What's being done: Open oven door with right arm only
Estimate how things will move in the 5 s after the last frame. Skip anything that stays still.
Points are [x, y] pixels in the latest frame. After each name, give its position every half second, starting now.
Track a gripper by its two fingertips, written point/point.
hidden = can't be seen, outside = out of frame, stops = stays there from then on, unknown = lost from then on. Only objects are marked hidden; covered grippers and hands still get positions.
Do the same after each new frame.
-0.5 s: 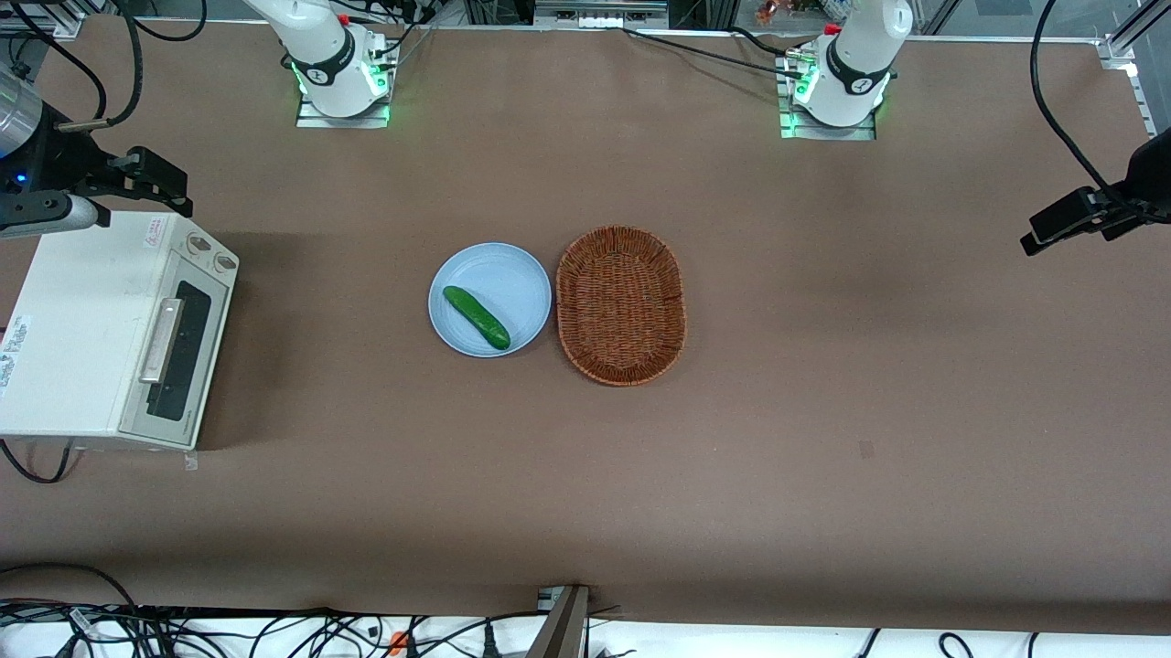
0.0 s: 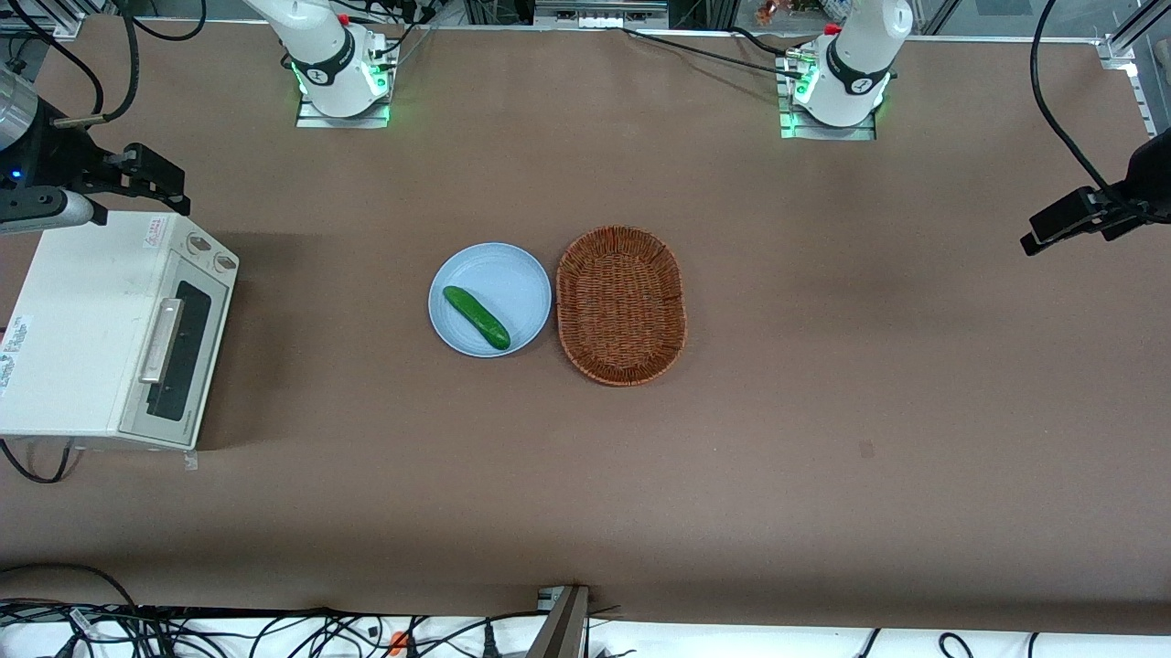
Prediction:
white oven door with window: [178, 353] [178, 353] [178, 353] [178, 353] [178, 353] [178, 353] [178, 353] [178, 353] [179, 353] [183, 353] [204, 354]
left gripper: [188, 197]/[185, 212] [189, 196]/[186, 210] [190, 194]/[186, 209] [189, 195]/[185, 210] [163, 245]/[159, 260] [151, 303]/[148, 318] [153, 322]/[150, 336] [158, 334]/[154, 345] [166, 339]/[162, 351] [176, 341]/[172, 354] [223, 351]/[220, 364]

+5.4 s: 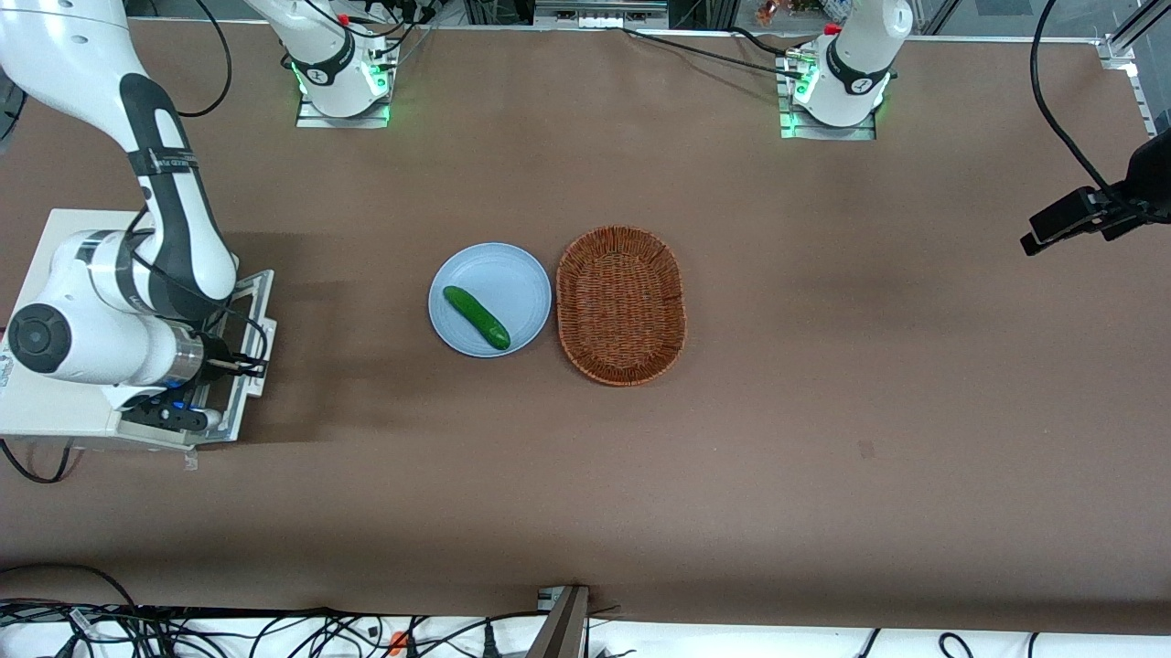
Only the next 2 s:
white oven door with window: [231, 358] [245, 362] [253, 365] stops
left gripper: [265, 362]/[262, 375] [291, 373]/[288, 385] [317, 382]/[313, 394] [334, 383]/[330, 397] [343, 379]/[339, 395]

